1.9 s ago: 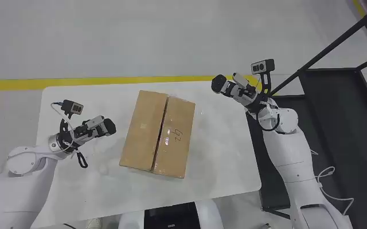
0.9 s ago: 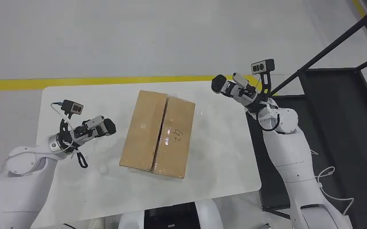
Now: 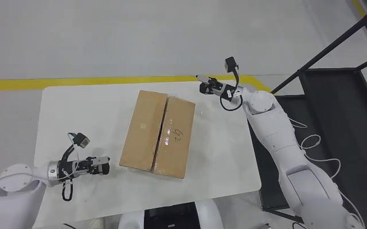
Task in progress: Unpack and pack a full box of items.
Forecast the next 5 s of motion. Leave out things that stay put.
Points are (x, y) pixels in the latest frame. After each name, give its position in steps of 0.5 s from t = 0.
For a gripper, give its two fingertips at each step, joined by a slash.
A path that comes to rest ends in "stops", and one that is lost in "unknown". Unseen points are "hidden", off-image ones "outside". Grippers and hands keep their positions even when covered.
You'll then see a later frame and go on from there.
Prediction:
cardboard box: (158, 134) (158, 134) (165, 136) (162, 136) (160, 132) (160, 132) (153, 135) (150, 133) (158, 139) (157, 139) (152, 139)
robot's left gripper: (112, 165)/(107, 159) (123, 177)/(117, 170) (128, 163)/(118, 155) (125, 142)/(109, 133) (117, 126)/(98, 116) (116, 127)/(101, 117) (113, 121)/(99, 110) (108, 122)/(93, 111) (119, 132)/(106, 121) (94, 123)/(76, 114) (94, 121)/(76, 112)
robot's right gripper: (197, 76)/(201, 86) (186, 89)/(192, 99) (186, 97)/(192, 107) (187, 103)/(193, 113) (195, 102)/(202, 115) (197, 121)/(208, 135) (180, 147)/(194, 159) (193, 133)/(204, 147) (201, 119)/(205, 135) (199, 121)/(204, 138) (187, 120)/(194, 135)

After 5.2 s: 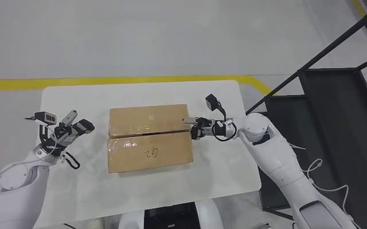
cardboard box: (150, 139) (150, 139) (145, 138) (140, 136) (142, 137) (148, 140) (150, 142) (151, 142) (154, 140) (158, 140) (158, 140)
robot's left gripper: (92, 121)/(73, 112) (93, 120)/(74, 111) (91, 121)/(71, 112) (90, 121)/(71, 112) (86, 107)/(69, 98) (114, 103)/(100, 93) (111, 100)/(96, 91) (99, 119)/(85, 108) (113, 115)/(100, 102) (110, 110)/(96, 99) (97, 114)/(78, 105)
robot's right gripper: (183, 119)/(191, 134) (192, 112)/(195, 131) (185, 102)/(184, 126) (182, 87)/(178, 114) (189, 91)/(190, 113) (195, 98)/(199, 119) (198, 102)/(202, 123) (196, 106)/(201, 127) (195, 126)/(205, 146) (200, 118)/(207, 138) (195, 109)/(201, 128)

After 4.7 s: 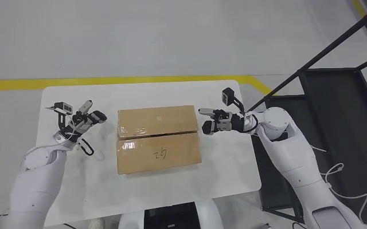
robot's left gripper: (105, 112)/(89, 101) (95, 115)/(76, 106) (95, 115)/(77, 106) (97, 116)/(79, 106) (97, 116)/(78, 107) (99, 117)/(81, 107) (99, 118)/(81, 108) (99, 118)/(80, 109) (98, 119)/(79, 110) (99, 118)/(79, 110) (101, 119)/(82, 111)
robot's right gripper: (200, 109)/(203, 129) (195, 107)/(199, 127) (202, 91)/(192, 118) (195, 72)/(183, 99) (179, 65)/(180, 85) (174, 78)/(183, 94) (178, 68)/(179, 85) (195, 108)/(191, 119) (193, 119)/(192, 123) (198, 132)/(193, 139) (193, 176)/(192, 178)

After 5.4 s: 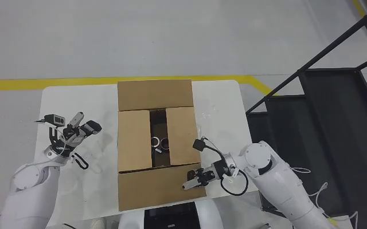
robot's left gripper: (99, 122)/(80, 114) (98, 123)/(78, 115) (97, 124)/(76, 116) (96, 124)/(75, 116) (89, 124)/(66, 117) (85, 124)/(62, 117) (71, 122)/(40, 119) (53, 117)/(10, 119) (82, 121)/(50, 115) (100, 128)/(86, 116) (110, 127)/(101, 116)
robot's right gripper: (184, 188)/(189, 180) (183, 191)/(193, 177) (179, 190)/(190, 176) (173, 147)/(181, 151) (143, 143)/(163, 144) (128, 150)/(145, 157) (102, 159)/(118, 163) (90, 171)/(112, 166) (87, 172)/(110, 166) (102, 142)/(119, 146) (152, 117)/(157, 129)

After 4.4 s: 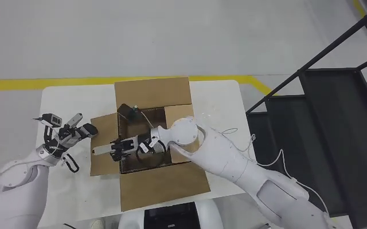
robot's left gripper: (96, 126)/(79, 115) (113, 129)/(103, 117) (99, 116)/(84, 111) (141, 120)/(132, 118) (168, 123)/(178, 122) (176, 118)/(184, 116) (200, 117)/(203, 119) (215, 123)/(219, 121) (209, 113)/(211, 111) (166, 103)/(166, 105) (127, 102)/(120, 101)
robot's right gripper: (94, 152)/(113, 154) (146, 118)/(152, 130) (169, 115)/(172, 131) (193, 109)/(192, 127) (209, 108)/(204, 127) (212, 110)/(205, 129) (229, 124)/(212, 140) (217, 140)/(207, 158) (206, 135)/(207, 154) (202, 138)/(207, 155) (192, 140)/(200, 156)

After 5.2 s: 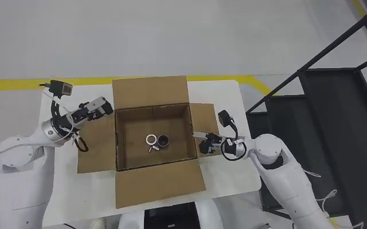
hollow metal cylinder: (163, 140) (163, 140) (163, 140) (163, 140) (163, 140) (162, 141) (162, 141) (177, 131) (195, 120) (225, 118) (237, 127)
robot's left gripper: (113, 103)/(103, 100) (86, 114)/(73, 107) stops
robot's right gripper: (193, 133)/(201, 148) (168, 137)/(186, 137) (153, 145)/(177, 132) (153, 145)/(177, 132) (152, 150)/(176, 132) (146, 151)/(172, 133) (150, 146)/(171, 133) (149, 142)/(159, 136) (175, 122)/(186, 117) (235, 110)/(246, 111) (235, 124)/(245, 127)

